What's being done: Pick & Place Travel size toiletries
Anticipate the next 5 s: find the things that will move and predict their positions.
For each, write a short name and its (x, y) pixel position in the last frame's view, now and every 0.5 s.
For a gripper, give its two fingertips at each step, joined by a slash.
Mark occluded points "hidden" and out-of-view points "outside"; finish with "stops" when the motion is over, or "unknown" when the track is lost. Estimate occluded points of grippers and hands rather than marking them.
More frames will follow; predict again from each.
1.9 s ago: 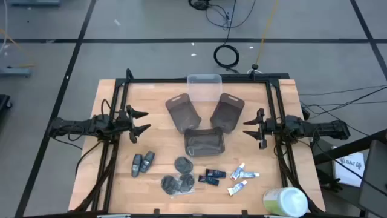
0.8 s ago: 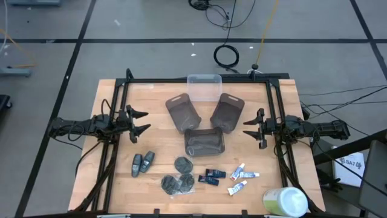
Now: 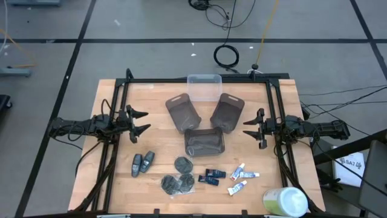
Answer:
robot's right gripper: (243, 131)/(243, 124) (243, 131)/(243, 124) (243, 131)/(243, 124) (243, 131)/(243, 124) (243, 131)/(243, 124) (243, 131)/(243, 124) (244, 129)/(244, 123) (246, 127)/(245, 122) (245, 126)/(244, 121) (244, 143)/(241, 136) (241, 165)/(242, 158)

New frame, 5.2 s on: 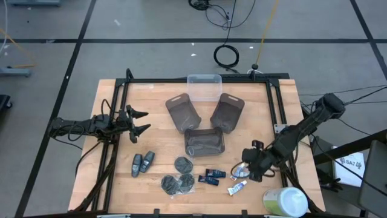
white and blue toothpaste tube: (249, 175) hidden hidden hidden (246, 160) (239, 155) (232, 146) (225, 135) (220, 119) (218, 104) (217, 88)
robot's right gripper: (247, 167)/(247, 160) (248, 179)/(248, 171) (249, 174)/(249, 168) (250, 166)/(250, 165) (245, 161)/(245, 159) (235, 154)/(235, 153) (227, 147)/(227, 145) (217, 135)/(217, 133) (212, 116)/(212, 115) (214, 101)/(214, 100) (214, 84)/(215, 83)

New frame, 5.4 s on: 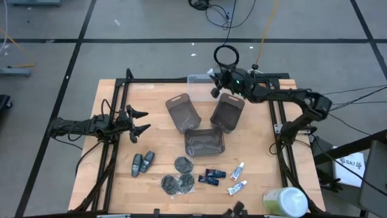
white and blue toothpaste tube: (216, 76) (208, 75) (207, 79) (209, 82) (209, 82) (208, 83) (203, 87) (201, 88) (199, 90) stops
robot's right gripper: (210, 74)/(210, 73) (201, 74)/(201, 74) (202, 80)/(203, 79) (205, 84)/(205, 83) (205, 84)/(205, 83) (204, 84)/(205, 83) (203, 85)/(206, 82) (210, 88)/(213, 84) (228, 120)/(229, 114) (234, 156)/(233, 150) (238, 169)/(236, 163)

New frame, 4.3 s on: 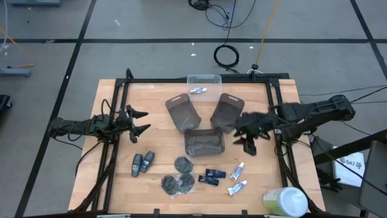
white and blue toothpaste tube: (238, 171) (238, 171) (238, 170) (239, 170) (237, 162) (236, 155) (236, 154) stops
robot's right gripper: (234, 143)/(234, 137) (236, 167)/(235, 162) (235, 174)/(233, 167) (238, 173)/(235, 166) (237, 162)/(236, 156) (234, 157)/(235, 151) (233, 154)/(235, 149) stops

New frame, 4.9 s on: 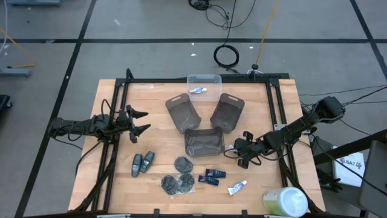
white and blue toothpaste tube: (237, 151) (237, 152) (236, 153) (235, 151) (231, 147) (228, 142) (224, 133) (220, 107) (211, 86) (206, 75) (207, 77)
robot's right gripper: (234, 152)/(234, 150) (234, 152)/(234, 150) (234, 152)/(234, 150) (233, 152)/(233, 150) (230, 151)/(229, 149) (223, 146)/(222, 144) (220, 134)/(220, 132) (216, 104)/(217, 102) (206, 86)/(207, 84) (200, 75)/(201, 73) (204, 78)/(205, 77)

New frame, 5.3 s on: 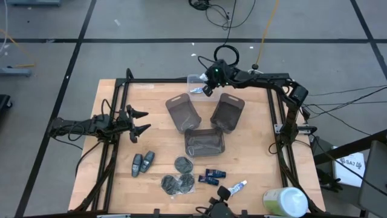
white and blue toothpaste tube: (207, 80) (209, 84) (209, 84) (211, 88) stops
robot's right gripper: (205, 81)/(206, 80) (206, 85)/(207, 83) (206, 85)/(207, 83) (206, 85)/(208, 83) (203, 84)/(205, 81) (212, 99)/(213, 94) (227, 137)/(226, 132) (242, 169)/(238, 163) (237, 176)/(234, 170) (235, 191)/(232, 181) (239, 187)/(236, 178)

